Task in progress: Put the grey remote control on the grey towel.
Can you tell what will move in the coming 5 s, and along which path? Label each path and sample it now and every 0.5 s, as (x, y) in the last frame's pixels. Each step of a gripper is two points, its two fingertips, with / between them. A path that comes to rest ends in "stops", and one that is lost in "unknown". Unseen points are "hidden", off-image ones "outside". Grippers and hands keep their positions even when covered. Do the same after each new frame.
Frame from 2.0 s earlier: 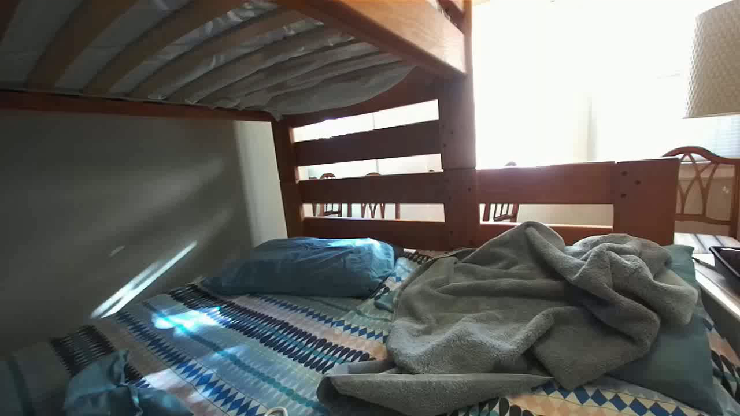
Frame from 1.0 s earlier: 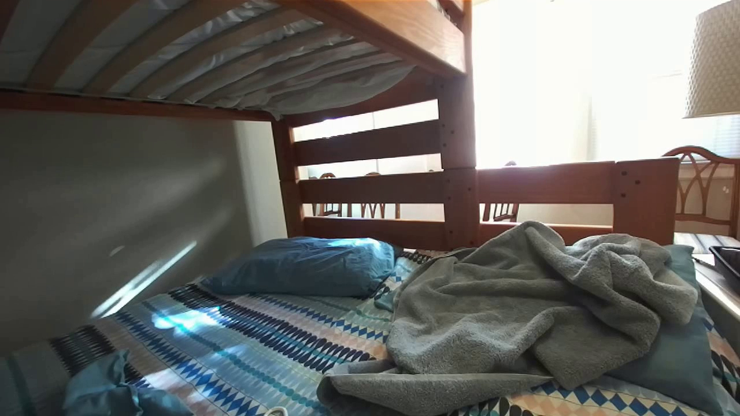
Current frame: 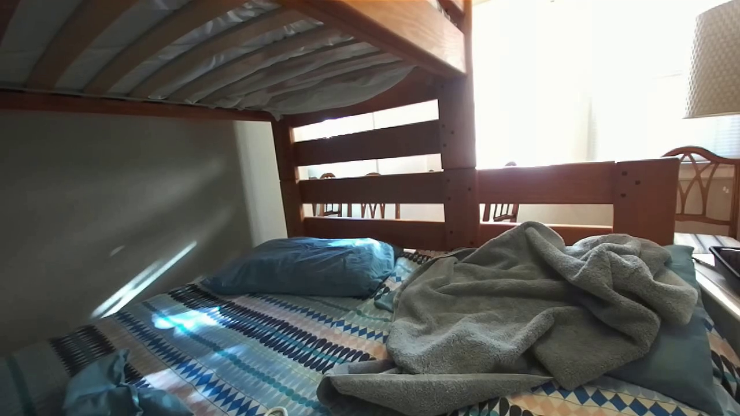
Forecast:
gripper: outside outside outside outside outside outside outside outside outside outside outside/(733, 221)

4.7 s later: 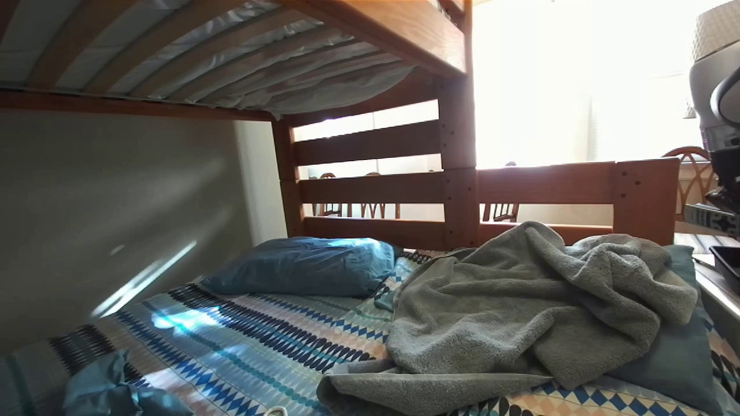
grey remote control: (731, 222) (715, 228) (700, 233) (688, 239) (679, 245) (669, 248) (666, 244) (658, 247) (613, 246) (570, 249) (563, 266)
gripper: outside (731, 219)/(724, 221) (716, 235)/(712, 234) (735, 247)/(733, 245) (710, 262)/(707, 261) (685, 249)/(681, 248) (681, 245)/(678, 244) (680, 249)/(676, 247) (620, 248)/(618, 246) (581, 257)/(581, 255) (576, 279)/(575, 278)

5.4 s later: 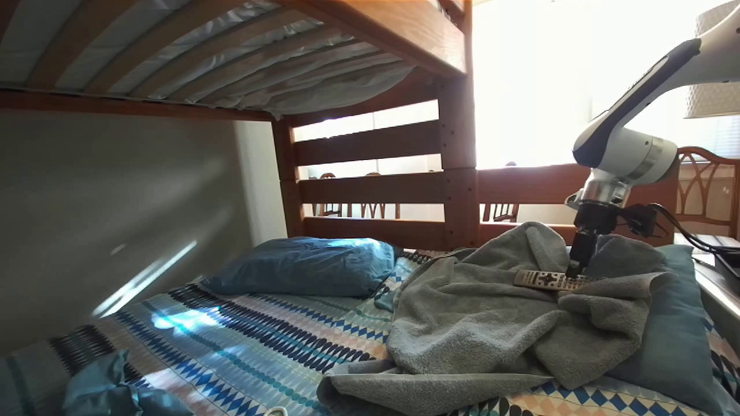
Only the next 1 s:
gripper: (575, 283)/(573, 281) (590, 273)/(584, 272) (611, 249)/(593, 255)

